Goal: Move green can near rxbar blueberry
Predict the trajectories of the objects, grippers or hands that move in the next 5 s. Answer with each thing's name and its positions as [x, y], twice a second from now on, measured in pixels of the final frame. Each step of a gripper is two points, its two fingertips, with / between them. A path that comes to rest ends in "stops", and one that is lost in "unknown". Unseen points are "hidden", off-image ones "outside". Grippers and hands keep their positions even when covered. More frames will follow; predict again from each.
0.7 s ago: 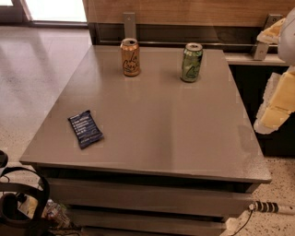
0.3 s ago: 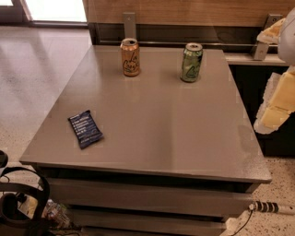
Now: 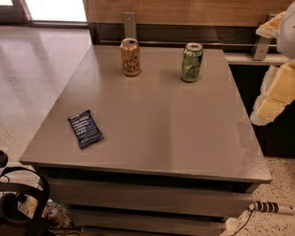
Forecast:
robot gripper: [255, 121]/[258, 31] [243, 101]/[264, 26] [230, 83]/[262, 21] [219, 70]/[257, 18] [217, 68]/[255, 19] [208, 65]/[243, 27] [201, 65]/[233, 36] [191, 68]/[220, 43] [185, 67]/[210, 46] [182, 64]/[202, 47] [182, 59]/[191, 50]

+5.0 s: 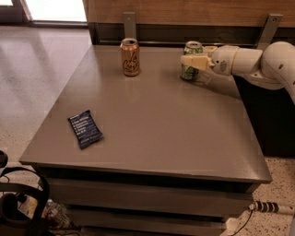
green soda can: [191, 61] [189, 59] [187, 58] [182, 59] [167, 76] [151, 89] [137, 99] [126, 108] [121, 117] [120, 117] [119, 116]
robot gripper: [182, 59]/[191, 50] [180, 58]/[189, 48] [178, 56]/[187, 46] [172, 59]/[181, 47] [155, 78]/[165, 62] [139, 90]/[148, 74] [125, 101]/[134, 83] [115, 112]/[123, 92] [110, 123]/[115, 100] [109, 123]/[114, 101] [107, 123]/[112, 100]

